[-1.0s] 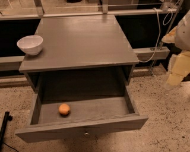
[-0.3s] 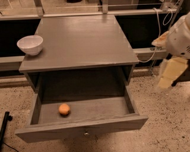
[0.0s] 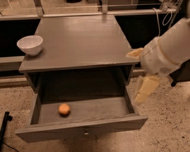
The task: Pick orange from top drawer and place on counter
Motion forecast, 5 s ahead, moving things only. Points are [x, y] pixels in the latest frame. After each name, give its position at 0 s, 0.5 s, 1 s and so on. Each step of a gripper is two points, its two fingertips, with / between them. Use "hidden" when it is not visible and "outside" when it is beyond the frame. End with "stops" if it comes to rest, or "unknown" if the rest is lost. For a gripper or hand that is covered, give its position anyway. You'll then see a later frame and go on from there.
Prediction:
robot gripper: [126, 56]/[135, 104] [113, 62]/[124, 110] [107, 62]/[120, 107] [97, 67]/[108, 109] [87, 73]/[97, 111] [81, 77]/[88, 112] [80, 78]/[85, 113] [76, 81]/[77, 113] [69, 85]/[68, 115] [64, 92]/[63, 116] [62, 99]/[61, 117]

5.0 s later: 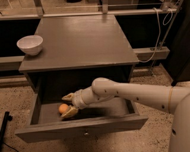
orange: [64, 109] [65, 106] [68, 96] [77, 75] [92, 52] [96, 47] [95, 48] stops
robot gripper: [62, 99]/[61, 117] [62, 99]/[62, 113] [65, 89]/[65, 103] [74, 68]/[74, 83] [90, 45]/[88, 58] [94, 41]/[91, 52] [94, 44]/[91, 52] [94, 44]/[90, 52] [94, 44]/[90, 52] [96, 42]/[89, 54] [100, 39]/[88, 58]

